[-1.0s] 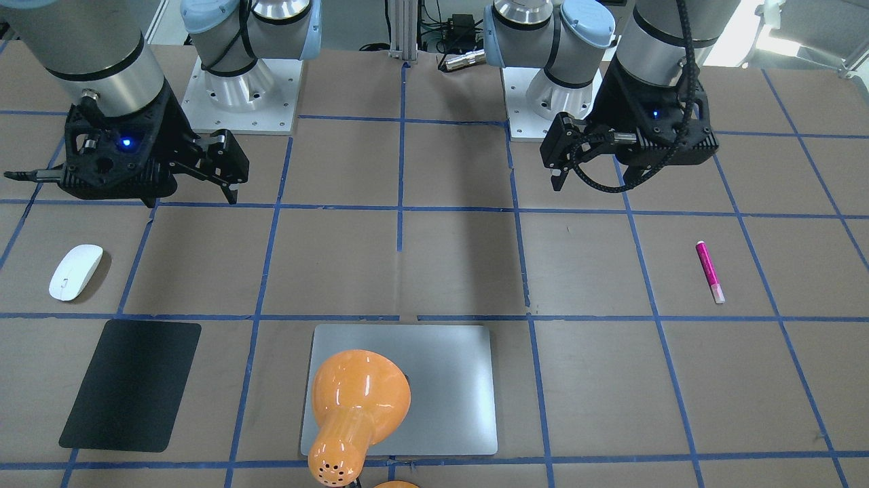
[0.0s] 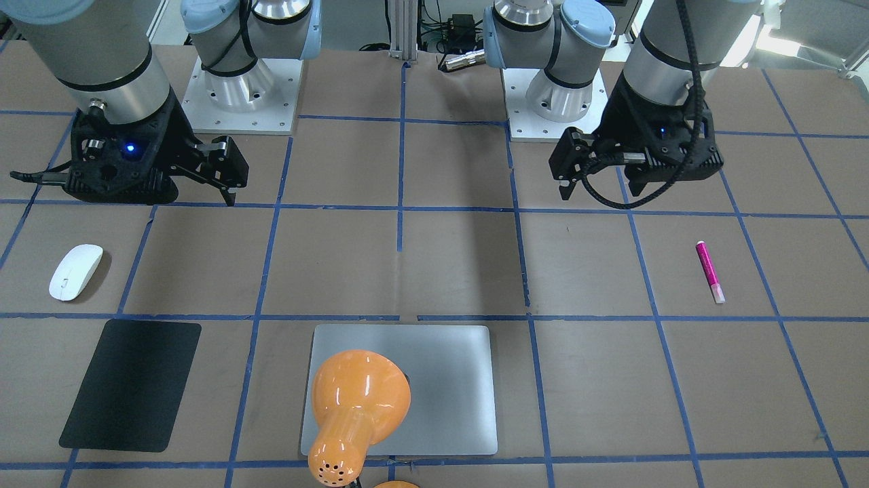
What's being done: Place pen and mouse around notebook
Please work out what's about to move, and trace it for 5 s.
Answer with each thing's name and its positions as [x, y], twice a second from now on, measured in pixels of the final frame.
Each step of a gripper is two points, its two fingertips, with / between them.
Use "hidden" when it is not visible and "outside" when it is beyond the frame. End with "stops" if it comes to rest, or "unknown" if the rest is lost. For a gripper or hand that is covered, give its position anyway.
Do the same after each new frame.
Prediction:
white computer mouse: [76, 271] [76, 271] [76, 271] [76, 271] [75, 272] [75, 272] [70, 277] [65, 285] [86, 335] [106, 363] [124, 378]
pink pen: [710, 271] [710, 271] [710, 271] [710, 271] [707, 271] [704, 271] [687, 274] [662, 279] [585, 291] [501, 286] [413, 272]
robot's left gripper: [630, 192]/[567, 195] [705, 228]/[651, 232] [732, 262]/[687, 264] [727, 273]/[686, 272] [717, 277]/[688, 277] [707, 278]/[700, 278] [712, 275]/[705, 276] [668, 283]/[662, 288] [579, 296]/[575, 302] [475, 292]/[471, 300] [421, 273]/[418, 280]
robot's right gripper: [230, 200]/[158, 199] [226, 201]/[156, 198] [138, 234]/[71, 236] [95, 250]/[37, 252] [99, 257]/[48, 257] [101, 266]/[52, 264] [102, 271]/[55, 270] [89, 282]/[56, 281] [116, 335]/[78, 335] [146, 363]/[110, 364] [151, 366]/[101, 368]

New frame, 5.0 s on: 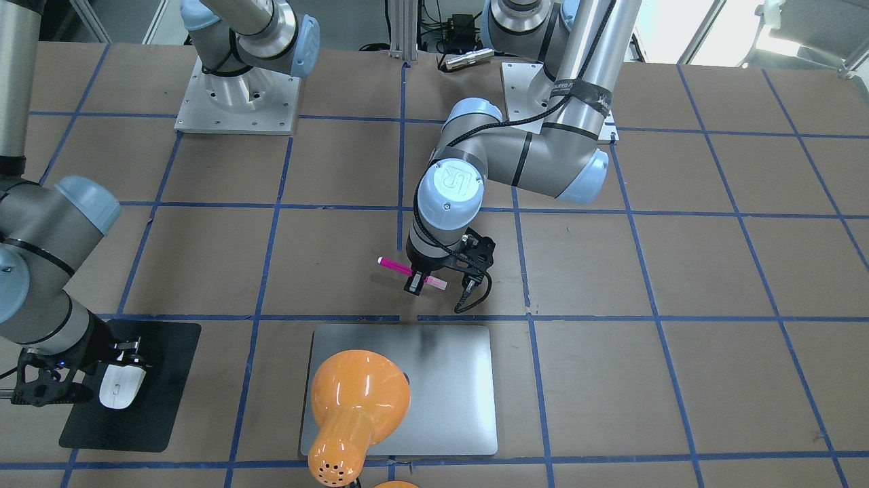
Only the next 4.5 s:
robot's left gripper: [421, 273]/[418, 280] [412, 271]/[411, 278] [408, 268]/[404, 285] [432, 252]/[410, 290] [496, 221]/[449, 240] [578, 186]/[519, 183] [599, 178]/[538, 174] [621, 173]/[558, 175] stops
robot's right gripper: [151, 366]/[101, 368] [160, 363]/[102, 366] [213, 297]/[151, 300] [250, 217]/[185, 219] [250, 187]/[184, 189] [243, 167]/[175, 166] [234, 179]/[166, 173] [233, 195]/[164, 189] stops

